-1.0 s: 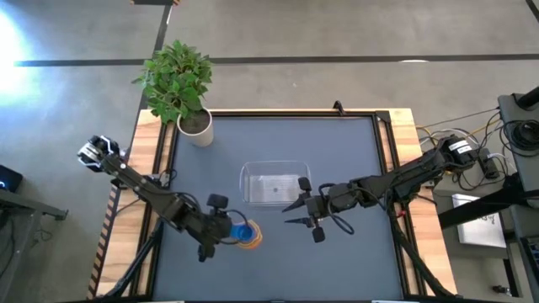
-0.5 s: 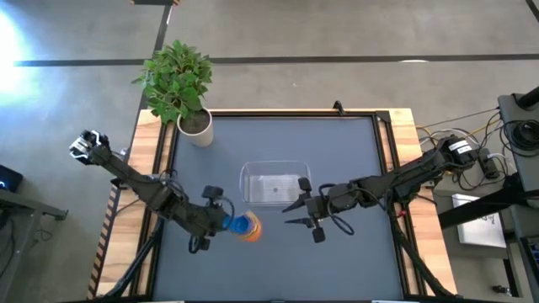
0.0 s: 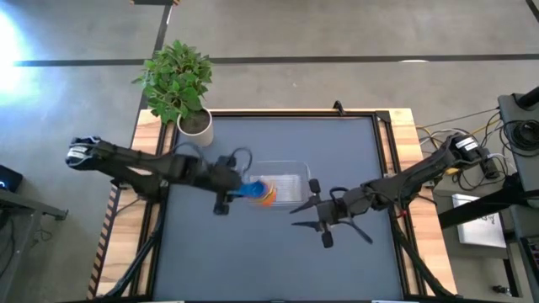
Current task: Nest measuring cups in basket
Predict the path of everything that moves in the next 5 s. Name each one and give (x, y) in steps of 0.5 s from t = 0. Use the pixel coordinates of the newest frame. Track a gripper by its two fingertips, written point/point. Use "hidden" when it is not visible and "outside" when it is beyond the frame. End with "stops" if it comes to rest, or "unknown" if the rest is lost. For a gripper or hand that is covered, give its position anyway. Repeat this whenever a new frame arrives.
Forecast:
stack of nested colorful measuring cups: (258, 192) (272, 179) (279, 183) stops
robot's left gripper: (244, 188)/(243, 196) (259, 176)/(258, 183) (268, 180)/(267, 186) (263, 172)/(262, 187) (235, 169)/(235, 176) (203, 177)/(203, 177) (202, 185)/(202, 185) (210, 191)/(210, 191) stops
robot's right gripper: (292, 222)/(290, 213) (297, 221)/(296, 212) (300, 228)/(298, 219) (302, 229)/(300, 219) (300, 185)/(300, 180) (336, 173)/(336, 173) (344, 176)/(344, 176) (341, 177)/(341, 177) (341, 170)/(341, 170) stops

